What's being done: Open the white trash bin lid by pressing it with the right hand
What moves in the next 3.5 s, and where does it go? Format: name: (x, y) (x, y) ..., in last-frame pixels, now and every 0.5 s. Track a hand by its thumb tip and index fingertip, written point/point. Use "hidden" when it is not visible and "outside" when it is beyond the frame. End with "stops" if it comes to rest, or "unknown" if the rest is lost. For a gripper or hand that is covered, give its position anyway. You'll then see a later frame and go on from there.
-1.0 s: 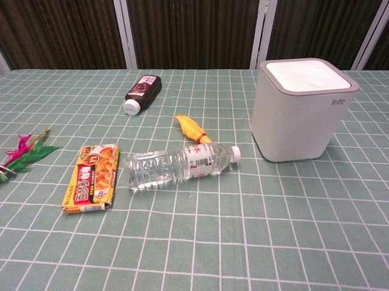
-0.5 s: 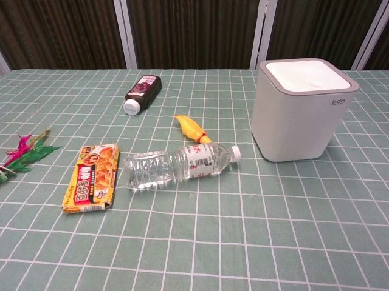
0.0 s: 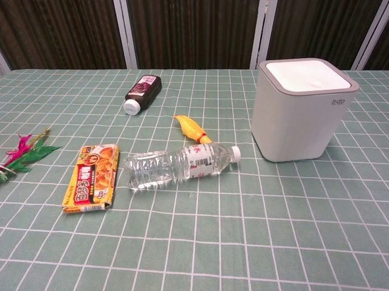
white trash bin lid: (307, 75) (307, 75) (307, 75) (306, 75) (304, 65) (297, 45) stops
right robot hand: outside (363, 53)/(388, 100) (323, 84)/(380, 137) (320, 86)/(378, 143) (325, 80)/(382, 138) outside outside outside

